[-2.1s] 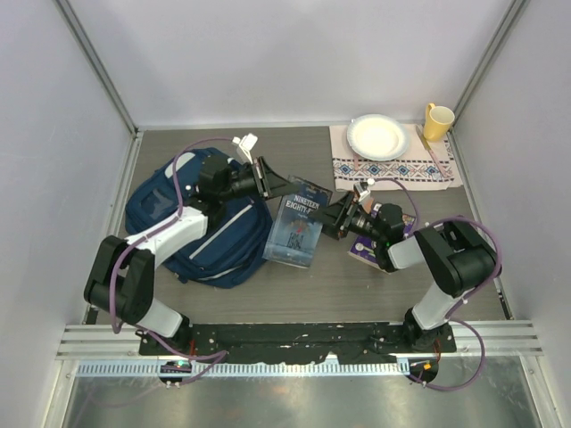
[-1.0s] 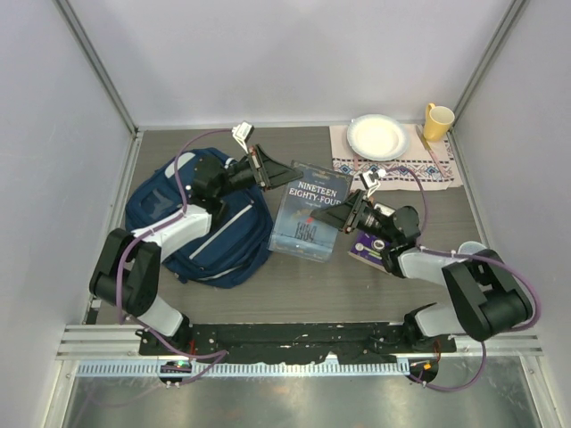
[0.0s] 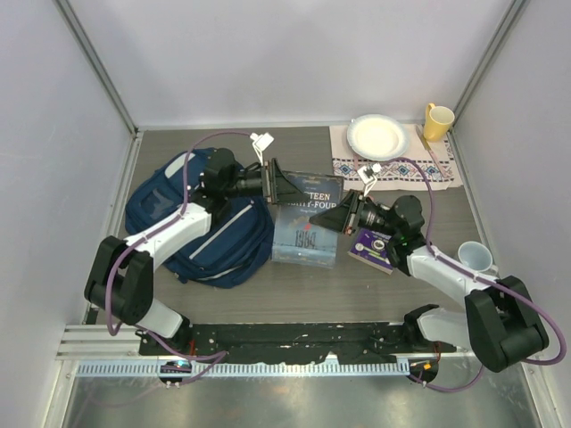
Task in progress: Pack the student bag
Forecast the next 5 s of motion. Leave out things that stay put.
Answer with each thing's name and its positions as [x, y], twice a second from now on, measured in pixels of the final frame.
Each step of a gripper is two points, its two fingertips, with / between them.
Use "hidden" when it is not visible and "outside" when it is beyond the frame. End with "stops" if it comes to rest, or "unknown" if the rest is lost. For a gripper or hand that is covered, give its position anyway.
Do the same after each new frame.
blue Nineteen Eighty-Four book: [307, 219] [303, 219] [284, 190] [278, 179] [282, 175] [286, 174] [292, 178] [310, 192] [330, 207] [327, 209] [326, 211]
robot's left gripper: [305, 198]/[308, 198] [302, 200]/[304, 200] [269, 167]/[272, 167] [265, 164]/[267, 162] [268, 164]/[270, 162] [272, 163]/[273, 161] [274, 164]/[275, 161] [258, 207]/[276, 203] [229, 235]/[252, 236] [225, 229]/[250, 234] [230, 234]/[246, 238]
robot's right gripper: [310, 219]/[311, 219] [308, 217]/[317, 214] [320, 217]/[331, 221] [305, 208]/[310, 218] [301, 197]/[303, 207] [303, 192]/[302, 198] [303, 191]/[302, 192] [327, 200]/[329, 202] [335, 214]/[338, 217] stops

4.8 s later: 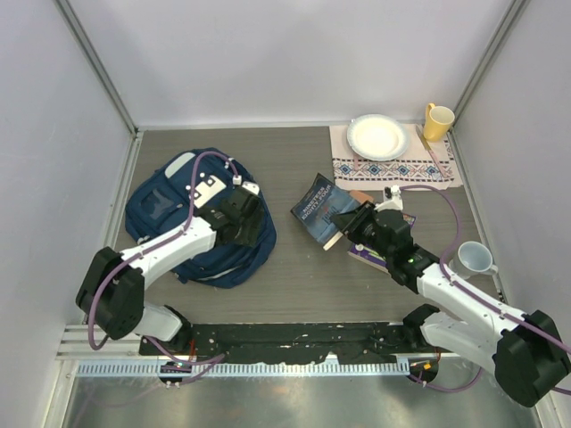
navy blue backpack: [200, 218] [200, 218] [211, 216] [225, 218] [231, 218] [237, 221] stops
blue Nineteen Eighty-Four book: [326, 211] [326, 211] [327, 209] [315, 210] [297, 215] [264, 214] hidden hidden hidden hidden hidden
robot's left gripper: [228, 233]/[250, 238] [237, 233]/[237, 233] [240, 208]/[240, 208] [243, 196]/[243, 196] [242, 191]/[242, 191] [251, 193]/[251, 193] stops
robot's right gripper: [332, 217]/[336, 220] [333, 217]/[336, 219] [336, 216]/[339, 218] [332, 215]/[334, 218] [310, 219]/[311, 222] [277, 219]/[279, 222] [248, 212]/[250, 215] [246, 209]/[260, 218] [256, 215]/[275, 223] [259, 222]/[262, 223] [261, 213]/[268, 215]

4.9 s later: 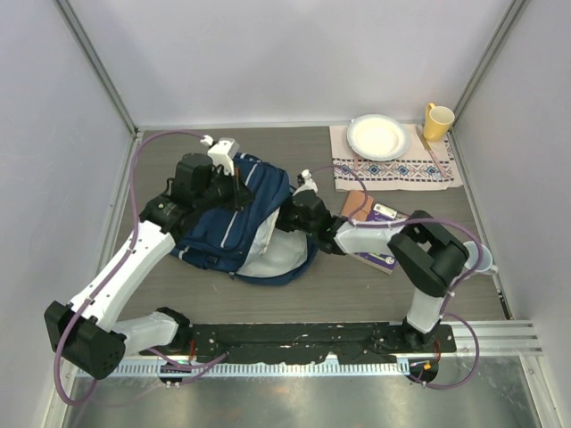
robot's left gripper: [253, 195]/[253, 195] [253, 195]/[253, 195] [253, 195]/[253, 195] [252, 195]/[252, 195] [248, 198]/[248, 198] [238, 211]/[257, 214] [285, 197]/[305, 201] [330, 226]/[349, 229] [352, 240]/[369, 243] stops
robot's right gripper: [259, 214]/[266, 216] [271, 221]/[279, 224] [260, 223]/[265, 226] [255, 217]/[264, 221] [298, 211]/[319, 217] [368, 199]/[390, 215] [397, 221]/[417, 243] [393, 238]/[409, 259] [387, 238]/[399, 253] [393, 242]/[397, 246] [391, 240]/[392, 240]

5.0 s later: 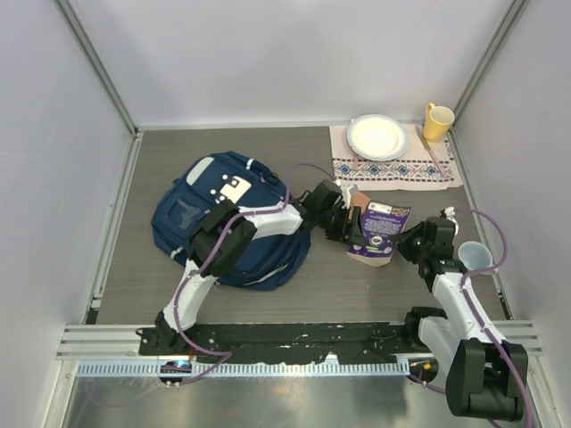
purple paperback book: [379, 233] [388, 222] [359, 195] [343, 192] [333, 195] [293, 180] [286, 172] [288, 172] [294, 175] [323, 184] [348, 201]
robot's left gripper: [355, 244]/[367, 245] [350, 225]/[368, 230] [314, 195]/[331, 194] [328, 181]/[339, 179] [327, 185]/[329, 184] [272, 170]/[275, 169] [273, 168]/[275, 166] [277, 166]/[278, 164] [280, 169]/[280, 167] [271, 200]/[285, 194] [264, 229]/[284, 235]
robot's right gripper: [392, 239]/[393, 240] [401, 226]/[403, 229] [374, 198]/[376, 200] [358, 196]/[359, 197] [353, 195]/[357, 201] [337, 203]/[347, 211] [304, 208]/[311, 219] [301, 195]/[305, 206] [301, 192]/[301, 195] [333, 200]/[335, 203] [350, 213]/[353, 217]

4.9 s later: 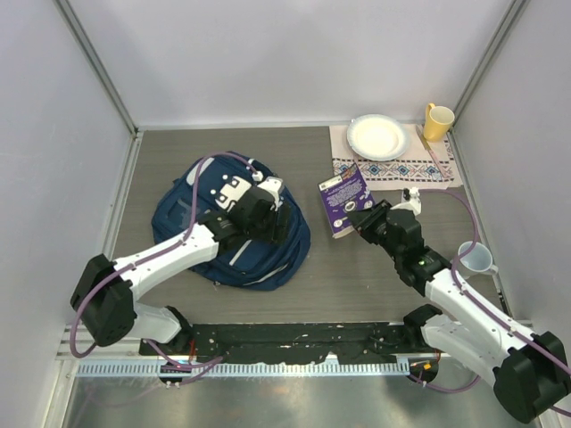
purple paperback book: [348, 201] [347, 203] [346, 205] [346, 207] [337, 207] [310, 217] [276, 220] hidden hidden hidden hidden
robot's left gripper: [266, 228]/[286, 234] [264, 234]/[281, 241] [273, 235]/[276, 236] [271, 228]/[271, 228] [250, 201]/[250, 201] [243, 197]/[243, 197] stops
robot's right gripper: [350, 213]/[353, 217] [349, 215]/[352, 219] [348, 217]/[352, 221] [348, 219]/[352, 222] [344, 220]/[347, 223] [316, 226]/[319, 228] [288, 233]/[291, 236] [252, 213]/[255, 215] [238, 210]/[247, 214] [249, 217]/[268, 222] [261, 226]/[269, 228]

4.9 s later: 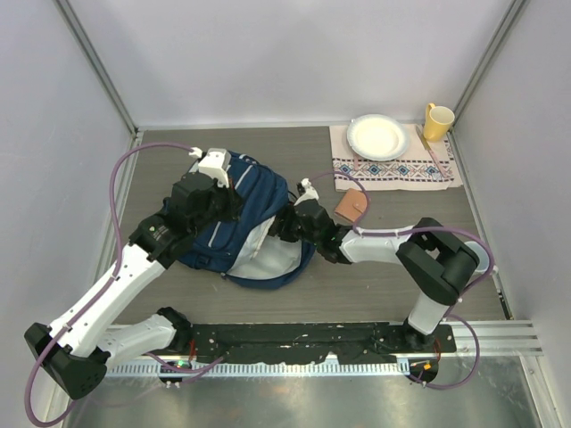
navy blue backpack: [237, 221] [237, 221] [237, 221] [237, 221] [237, 222] [238, 223] [239, 226] [241, 227] [241, 227] [244, 227] [252, 224]
robot's left gripper: [244, 199]/[244, 199] [244, 200]/[244, 200] [241, 201]/[241, 201] [245, 204]/[245, 204] [247, 206]/[247, 206] [261, 225]/[261, 225] [261, 239]/[269, 239] [206, 227]/[235, 218] [193, 269]/[218, 249] [209, 279]/[228, 261] [205, 246]/[224, 228]
robot's right gripper: [260, 225]/[271, 228] [243, 214]/[249, 216] [271, 223]/[287, 226] [296, 214]/[319, 216] [308, 222]/[316, 222] [317, 227]/[317, 227] [314, 235]/[314, 235] [315, 216]/[333, 219] [294, 209]/[311, 214] [294, 214]/[296, 214] [302, 232]/[305, 233]

